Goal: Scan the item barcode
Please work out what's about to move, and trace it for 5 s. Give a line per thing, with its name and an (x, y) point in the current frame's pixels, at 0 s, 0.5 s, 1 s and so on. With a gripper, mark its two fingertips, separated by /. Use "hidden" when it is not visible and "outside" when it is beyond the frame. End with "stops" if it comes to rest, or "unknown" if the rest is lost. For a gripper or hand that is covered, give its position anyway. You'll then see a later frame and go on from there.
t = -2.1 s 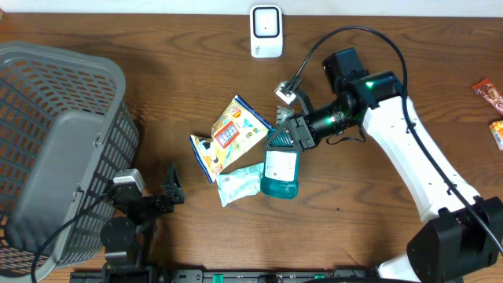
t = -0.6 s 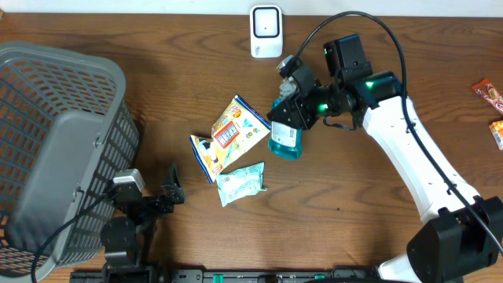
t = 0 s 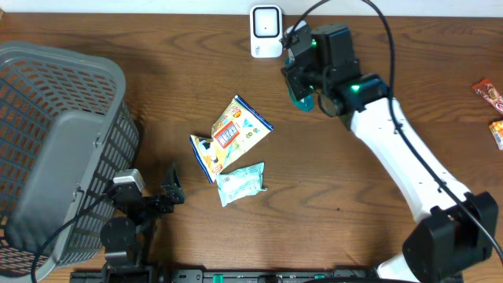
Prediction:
teal mouthwash bottle: (299, 83) hidden hidden hidden (316, 42) (315, 39) (299, 26) (284, 18) (310, 24) (351, 37) (432, 81)
robot's right gripper: (285, 68)/(296, 61) (293, 44)/(305, 38) (295, 33)/(306, 26) (302, 22)/(314, 15) (304, 24)/(315, 17) (302, 15)/(313, 8) (273, 6)/outside (268, 9)/(273, 0) (263, 13)/(266, 4) (350, 27)/(357, 19) (442, 79)/(453, 74)

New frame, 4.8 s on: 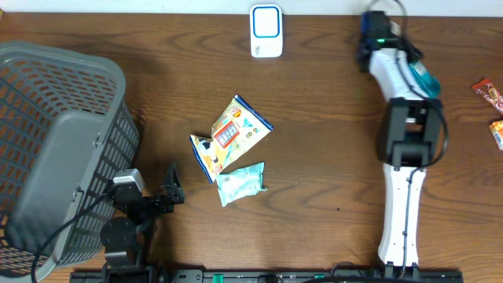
teal mouthwash bottle: (417, 69) (454, 98) (477, 116) hidden (478, 116) stops
pale mint wipes packet: (240, 183) (240, 183) (240, 183) (240, 183) (240, 183) (240, 183) (240, 183) (237, 183) (236, 184) (243, 184) (264, 177)
robot's right gripper: (415, 62)/(424, 55) (473, 93)/(489, 90) (455, 77)/(497, 80) (344, 54)/(376, 73) (248, 142)/(283, 142) (257, 165)/(286, 161) (247, 185)/(276, 189) (232, 189)/(255, 199) (232, 186)/(254, 201) (249, 196)/(249, 196) (276, 184)/(283, 184)

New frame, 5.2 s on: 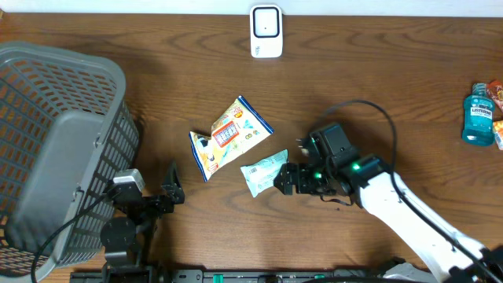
pale mint wipes packet: (265, 173) (265, 173) (265, 174) (273, 180) (286, 192) (293, 200) (293, 201) (293, 202) (290, 191) (286, 180) (282, 110)
robot's right gripper: (275, 183)/(305, 184) (277, 163)/(301, 190) (270, 166)/(283, 182) (281, 174)/(281, 174) (294, 189)/(294, 189) (300, 197)/(300, 197) (300, 197)/(300, 197) (299, 197)/(299, 197) (296, 195)/(296, 195) (293, 174)/(293, 174) (288, 104)/(288, 104)

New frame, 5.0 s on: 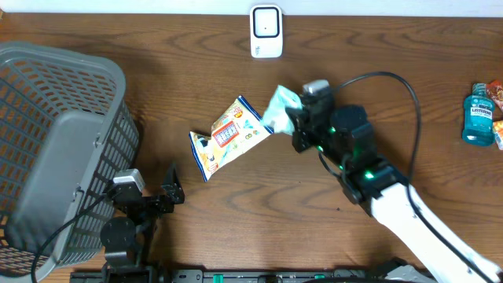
pale mint wipes packet: (282, 110) (279, 57) (267, 17) (278, 13) (315, 16) (434, 47) (451, 76) (459, 87) stops
yellow snack bag with blue edges: (229, 138) (229, 138) (229, 138) (229, 138) (229, 138) (229, 138) (229, 138) (229, 138) (229, 138) (229, 138) (242, 148)
robot's right gripper: (288, 104)/(288, 104) (283, 55)/(283, 55) (274, 15)/(274, 15) (266, 5)/(266, 5) (321, 5)/(321, 5) (454, 61)/(454, 61) (462, 86)/(501, 93) (383, 37)/(422, 46) (253, 90)/(258, 90) (199, 110)/(212, 104) (215, 145)/(223, 139)

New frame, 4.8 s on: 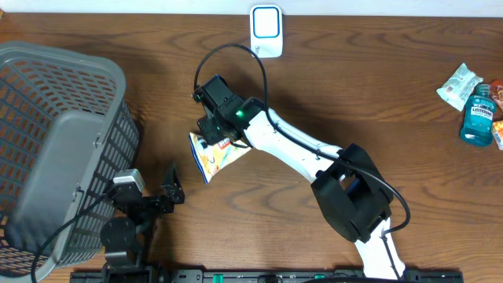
yellow snack bag with blue edges: (229, 138) (260, 162) (265, 168) (266, 166) (272, 159) (278, 159) (283, 157) (281, 160) (277, 164) stops
robot's right gripper: (205, 131)/(216, 125) (244, 152)/(249, 147) (245, 142)/(248, 140) (257, 179)/(259, 178) (241, 139)/(248, 135) (242, 174)/(243, 173) (259, 176)/(259, 175) (280, 175)/(280, 175) (249, 175)/(269, 162) (256, 150)/(283, 152) (276, 162)/(276, 162)

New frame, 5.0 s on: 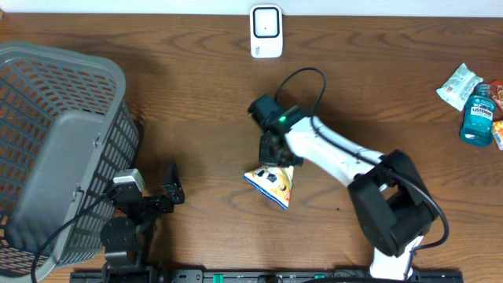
yellow snack bag with blue edges: (277, 167) (269, 147) (266, 140) (262, 138) (261, 133) (263, 134) (281, 129) (299, 124) (317, 119) (313, 112) (310, 89)
robot's right gripper: (276, 162)/(276, 162) (263, 148)/(263, 148) (260, 141)/(260, 141) (258, 142)/(258, 142) (256, 138)/(256, 138) (258, 139)/(258, 139) (262, 136)/(262, 136) (294, 126)/(294, 126) (313, 123)/(313, 123) (310, 124)/(310, 124) (308, 83)/(308, 83)

